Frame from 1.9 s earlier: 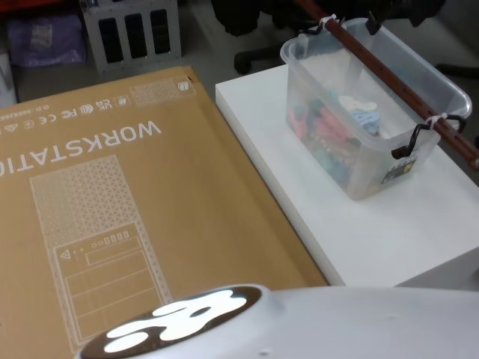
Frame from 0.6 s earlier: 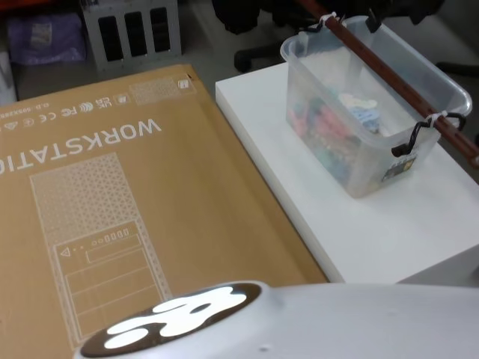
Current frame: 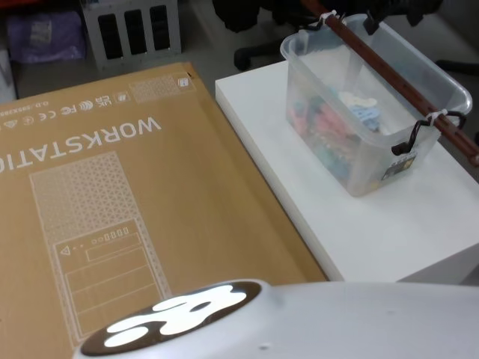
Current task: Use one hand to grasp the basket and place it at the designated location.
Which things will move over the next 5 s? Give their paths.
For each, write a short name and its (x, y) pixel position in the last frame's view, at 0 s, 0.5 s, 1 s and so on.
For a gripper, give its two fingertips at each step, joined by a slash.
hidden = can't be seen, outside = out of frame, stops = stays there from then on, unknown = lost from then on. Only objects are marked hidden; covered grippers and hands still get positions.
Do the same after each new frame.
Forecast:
clear plastic basket with brown handle: (368, 111) (368, 111) (368, 111) (368, 111) (368, 111) (368, 111) (371, 110) (372, 100) (370, 85) (367, 70) (353, 58)
robot's right gripper: (400, 54)/(375, 9) (397, 65)/(372, 23) (391, 82)/(365, 43) (389, 92)/(362, 55) (388, 95)/(361, 59) (384, 91)/(364, 63) (379, 78)/(371, 67) (378, 74)/(372, 65) (381, 61)/(375, 52) (378, 36)/(372, 25) (363, 17)/(355, 6)

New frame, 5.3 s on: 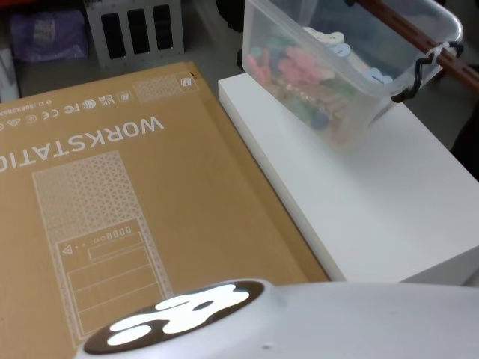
clear plastic basket with brown handle: (344, 52) (310, 65) (276, 78) (242, 91) (209, 125) (181, 160) (168, 191) (168, 208) (168, 223) (170, 233) (171, 235)
robot's right gripper: (352, 10)/outside (327, 9)/outside (296, 27)/(282, 19) (258, 62)/(242, 58) (225, 94)/(208, 93) (198, 139)/(182, 142) (182, 168)/(165, 170) (182, 191)/(166, 193) (181, 206)/(166, 209) (183, 216)/(168, 219) (184, 219)/(169, 221)

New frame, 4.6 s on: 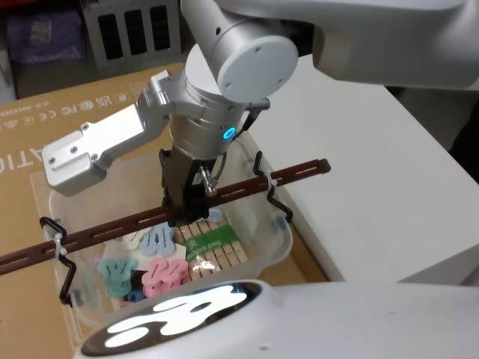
robot's right gripper: (183, 218)/(168, 221) (184, 218)/(170, 221) (195, 206)/(153, 212) (200, 183)/(138, 186) (205, 152)/(140, 148) (201, 150)/(137, 146) (199, 171)/(137, 173) (201, 184)/(141, 188) (200, 193)/(141, 199) (202, 199)/(144, 207) (194, 199)/(152, 203)

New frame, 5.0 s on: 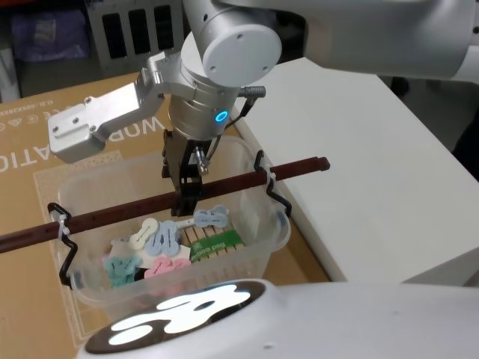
clear plastic basket with brown handle: (171, 235) (170, 222) (169, 220) (176, 212) (180, 191) (199, 153) (222, 112) (269, 82) (312, 60) (347, 50) (362, 62)
robot's right gripper: (194, 199)/(152, 203) (180, 196)/(164, 197) (178, 191)/(164, 191) (187, 186)/(172, 186) (195, 160)/(180, 159) (206, 128)/(191, 125) (240, 78)/(226, 71) (284, 39)/(272, 30) (322, 18)/(312, 8) (362, 5)/outside (383, 18)/(377, 8)

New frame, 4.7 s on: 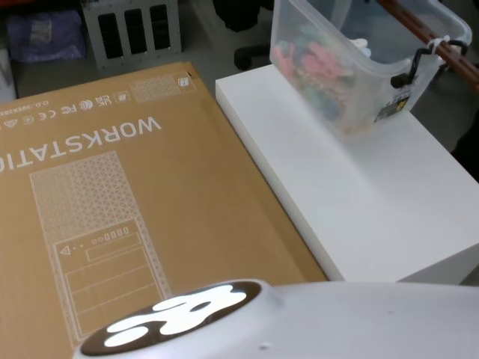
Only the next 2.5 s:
clear plastic basket with brown handle: (360, 49) (364, 70) (368, 92) (369, 101) stops
robot's right gripper: (372, 6)/outside (385, 31)/(379, 21) (380, 62)/(374, 52) (377, 72)/(371, 62) (381, 71)/(369, 51) (400, 58)/(377, 16)

